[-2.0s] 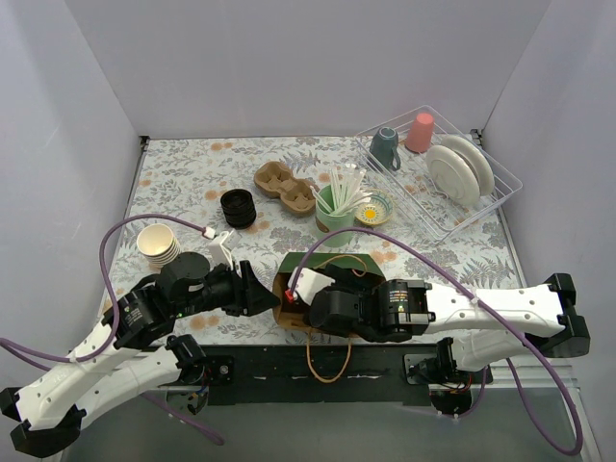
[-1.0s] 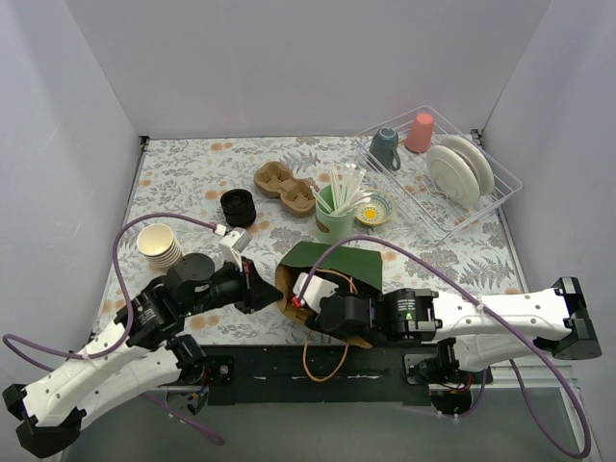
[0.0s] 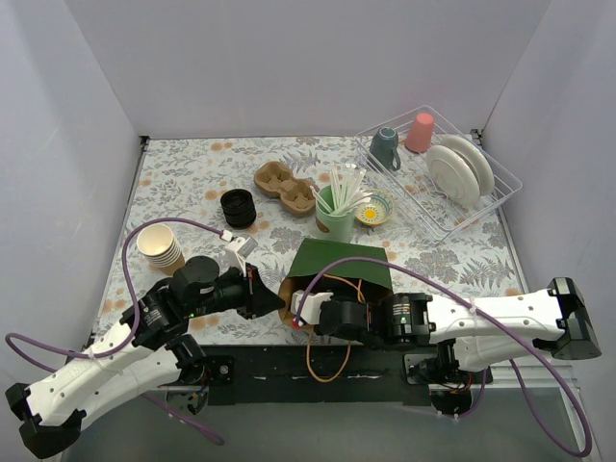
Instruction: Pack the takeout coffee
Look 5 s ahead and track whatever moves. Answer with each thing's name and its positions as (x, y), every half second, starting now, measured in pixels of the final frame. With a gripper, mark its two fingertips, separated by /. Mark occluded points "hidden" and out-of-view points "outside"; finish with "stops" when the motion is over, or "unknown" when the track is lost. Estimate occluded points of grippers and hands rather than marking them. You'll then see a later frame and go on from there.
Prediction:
robot's right gripper: (339, 303)/(342, 275) (342, 301)/(342, 273) (343, 301)/(342, 273) (345, 293)/(343, 265) (339, 290)/(335, 262) (339, 287)/(335, 261) (340, 286)/(338, 259) (353, 286)/(353, 259) (358, 291)/(358, 264) (354, 289)/(354, 263) (353, 286)/(354, 261)

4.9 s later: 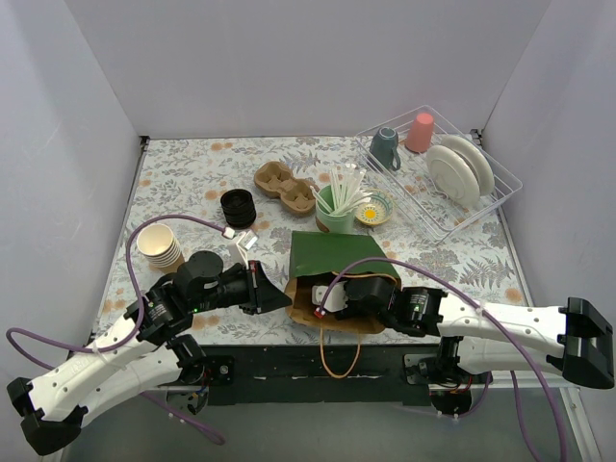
green paper bag: (342, 283) (341, 281) (341, 280) (341, 279) (343, 281) (345, 283) (345, 281) (340, 275) (331, 275) (326, 275) (326, 273)
robot's left gripper: (291, 300)/(292, 300) (291, 300)/(292, 300) (291, 300)/(292, 300) (292, 301)/(293, 301) (293, 299)/(294, 299) (296, 296)/(297, 296) (295, 293)/(297, 293) (292, 294)/(294, 294) (290, 292)/(292, 292) (282, 281)/(294, 281) (265, 266)/(291, 268)
robot's right gripper: (354, 286)/(355, 261) (350, 284)/(353, 259) (350, 282)/(354, 257) (350, 280)/(354, 255) (353, 282)/(358, 256) (355, 286)/(361, 255) (354, 282)/(361, 249) (354, 279)/(361, 244) (339, 261)/(350, 226) (332, 245)/(346, 215) (334, 199)/(356, 177)

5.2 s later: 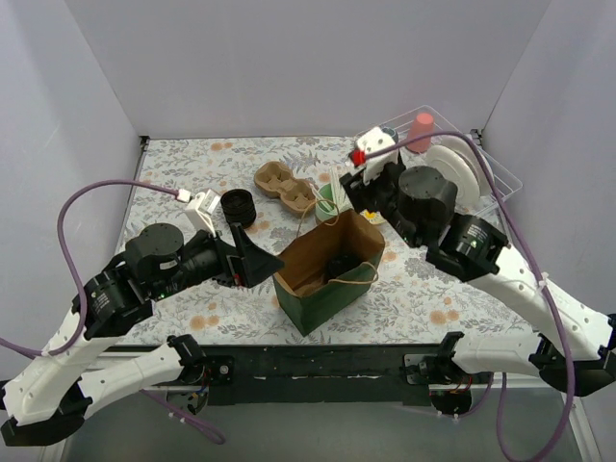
white wrapped straw: (349, 197) (349, 197) (349, 197) (349, 197) (350, 197) (353, 186) (380, 144) (401, 157) (384, 197) (355, 239) (323, 264)
robot's left gripper: (258, 257)/(285, 260) (241, 254)/(273, 256) (235, 255)/(267, 256) (234, 260)/(267, 259) (233, 263)/(265, 261) (234, 259)/(267, 260) (232, 247)/(268, 249) (231, 237)/(267, 240) (233, 237)/(269, 241) (226, 245)/(260, 248) (224, 248)/(259, 251)
robot's right gripper: (347, 176)/(370, 159) (385, 150)/(396, 149) (365, 165)/(374, 165) (363, 165)/(370, 165) (363, 166)/(363, 166) (366, 158)/(366, 158) (393, 99)/(393, 99) (429, 106)/(429, 106) (406, 177)/(406, 177) (379, 197)/(379, 197) (330, 228)/(331, 228)

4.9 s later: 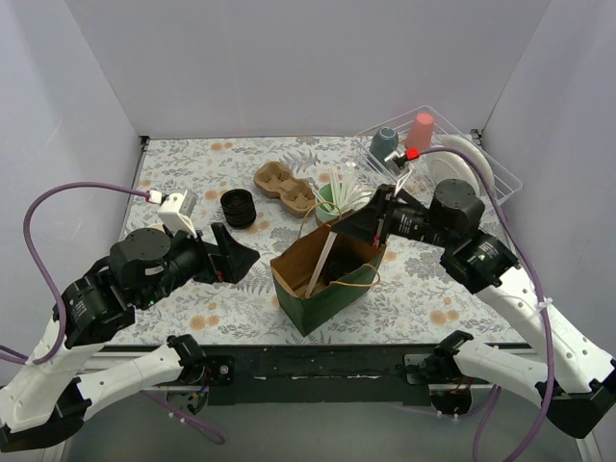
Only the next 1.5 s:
robot's left gripper: (225, 248)/(259, 251) (223, 245)/(258, 249) (232, 236)/(265, 241) (237, 239)/(266, 243)
robot's right gripper: (332, 223)/(332, 223) (338, 214)/(353, 211) (368, 213)/(396, 212) (379, 220)/(407, 220)

